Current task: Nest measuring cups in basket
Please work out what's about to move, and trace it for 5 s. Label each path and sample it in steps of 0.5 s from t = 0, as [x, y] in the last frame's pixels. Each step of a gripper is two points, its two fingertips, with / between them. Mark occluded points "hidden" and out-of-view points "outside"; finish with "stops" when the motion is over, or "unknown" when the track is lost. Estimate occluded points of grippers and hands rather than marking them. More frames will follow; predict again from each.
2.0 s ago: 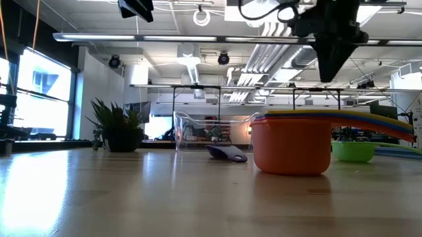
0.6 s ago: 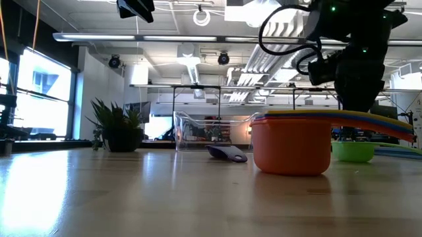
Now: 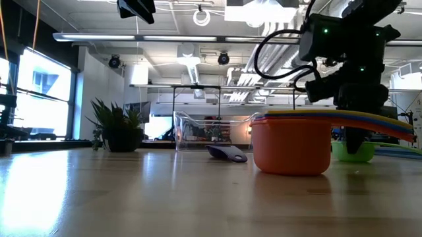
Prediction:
green measuring cup: [360, 151] [349, 140] [323, 88] [301, 66] [297, 72] [309, 83] [309, 106] [307, 121] stops
robot's left gripper: [152, 24]/[153, 15] [152, 24]/[153, 15] [151, 24]/[152, 15] [139, 31]/[139, 24] stops
robot's right gripper: [350, 154]/[349, 153] [336, 142]/[336, 142] [307, 89]/[307, 89] [274, 50]/[274, 50] [270, 74]/[270, 74] [279, 91]/[279, 91] [280, 90]/[282, 92] [283, 86]/[287, 90] [309, 92]/[315, 98] [337, 106]/[341, 108] [317, 68]/[323, 72]

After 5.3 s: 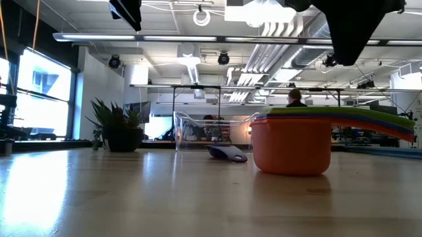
teal measuring cup: hidden hidden hidden hidden hidden hidden hidden hidden [283, 41] [302, 66] [309, 89]
robot's left gripper: [139, 31]/[138, 24] [139, 31]/[139, 24] [139, 31]/[139, 24] [140, 32]/[141, 25] [141, 32]/[142, 25] [141, 32]/[142, 25] [140, 32]/[142, 25] [141, 32]/[143, 25] [141, 31]/[143, 25] [146, 30]/[149, 23] [147, 30]/[150, 23]
robot's right gripper: [344, 65]/[349, 66] [385, 78]/[389, 79] outside outside outside outside outside [318, 76]/[318, 76] [268, 51]/[268, 51] [282, 83]/[282, 83] [290, 107]/[290, 107]

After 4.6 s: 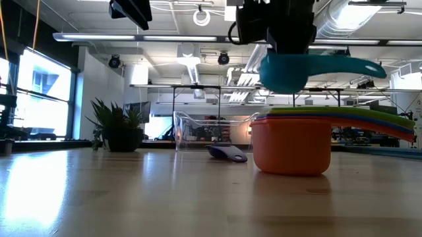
teal measuring cup: [305, 70] [310, 91] [310, 98] [309, 103] [309, 110] [309, 115] stops
purple measuring spoon: [226, 153] [226, 153] [226, 153] [226, 153] [226, 153] [226, 153] [226, 153] [226, 153] [226, 153] [226, 153] [228, 143]
robot's left gripper: [147, 30]/[149, 23] [147, 30]/[150, 23] [147, 30]/[150, 23] [147, 30]/[149, 23] [147, 30]/[149, 23] [147, 30]/[150, 24] [151, 40]/[155, 36] [151, 51]/[154, 49] [149, 56]/[151, 54] stops
robot's right gripper: [284, 88]/[284, 88] [290, 107]/[290, 107] [288, 106]/[287, 109] [289, 107]/[288, 110] [290, 106]/[290, 112] [281, 115]/[282, 118] [237, 114]/[242, 117] [227, 125]/[233, 128] [227, 139]/[234, 140] [228, 153]/[235, 154] [226, 144]/[226, 145]

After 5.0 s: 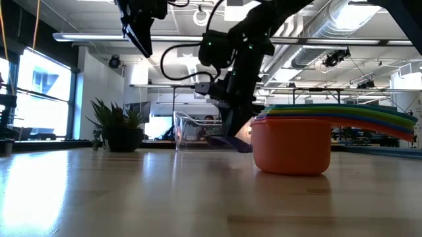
purple measuring spoon: [228, 142] [237, 95] [278, 83] [309, 73] [303, 70] [310, 82] [316, 95] [313, 110] stops
robot's left gripper: [149, 57]/[151, 55] [145, 58]/[147, 56] [144, 58]/[146, 56] [144, 58]/[148, 55] [144, 53]/[149, 49] [144, 45]/[149, 40] [142, 40]/[147, 34] stops
robot's right gripper: [226, 142]/[226, 142] [234, 97]/[234, 97] [279, 84]/[279, 84] [304, 86]/[304, 86] [286, 87]/[286, 87] [288, 97]/[288, 97] [298, 110]/[298, 110] [294, 110]/[296, 112] [286, 94]/[290, 99] [292, 73]/[295, 79] [365, 71]/[369, 76]

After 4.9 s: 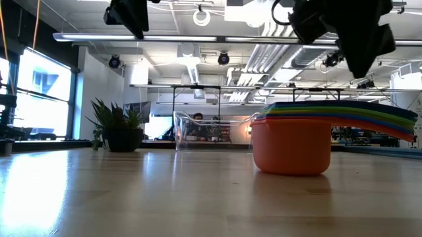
green measuring cup: [307, 121] [307, 121] [307, 121] [307, 121] [307, 121] [307, 121] [311, 120] [302, 121] [295, 122] stops
teal measuring cup: [309, 117] [309, 117] [309, 117] [309, 117] [309, 117] [309, 117] [314, 115] [304, 117] [297, 118] stops
purple measuring spoon: [313, 111] [313, 111] [313, 111] [313, 111] [313, 111] [313, 111] [318, 110] [307, 110] [299, 111] stops
orange measuring cup: [301, 144] [301, 144] [301, 144] [301, 144] [301, 144] [301, 144] [302, 142] [296, 143] [290, 144] stops
blue measuring cup: [303, 134] [303, 134] [303, 134] [303, 134] [303, 134] [303, 134] [306, 132] [298, 133] [292, 134] stops
yellow measuring cup: [305, 127] [305, 127] [305, 127] [305, 127] [305, 127] [305, 127] [309, 126] [300, 127] [294, 128] stops
robot's right gripper: [357, 73]/[360, 79] [368, 54]/[384, 71] [338, 66]/[360, 90] [337, 89]/[356, 109] [336, 93]/[354, 112] [342, 97]/[359, 116] [342, 108]/[360, 127] [333, 104]/[353, 122] [311, 100]/[332, 115] [315, 96]/[336, 108] [396, 101]/outside

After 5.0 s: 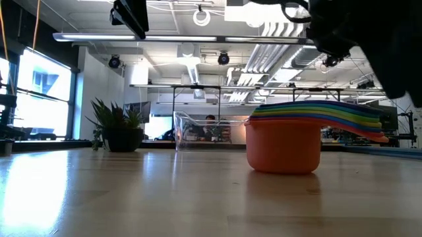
green measuring cup: [295, 122] [295, 122] [280, 124] [254, 127] [241, 128] [238, 128] stops
teal measuring cup: [297, 118] [297, 118] [281, 120] [255, 123] [242, 124] [239, 124] stops
purple measuring spoon: [299, 111] [299, 111] [284, 114] [256, 118] [244, 120] [241, 120] stops
orange measuring cup: [290, 144] [290, 144] [276, 143] [251, 142] [239, 142] [236, 142] stops
blue measuring cup: [292, 134] [292, 134] [278, 135] [252, 135] [240, 136] [237, 136] stops
yellow measuring cup: [294, 128] [294, 128] [279, 129] [253, 131] [241, 132] [237, 132] stops
robot's right gripper: [396, 101]/outside outside [366, 151]/[402, 158] [308, 149]/[336, 153] [288, 148]/[312, 151] [372, 153]/[394, 148] [341, 108]/[355, 105] [287, 76]/[300, 83] [259, 64]/[274, 79] [230, 21]/[244, 44] [243, 62]/[260, 74]

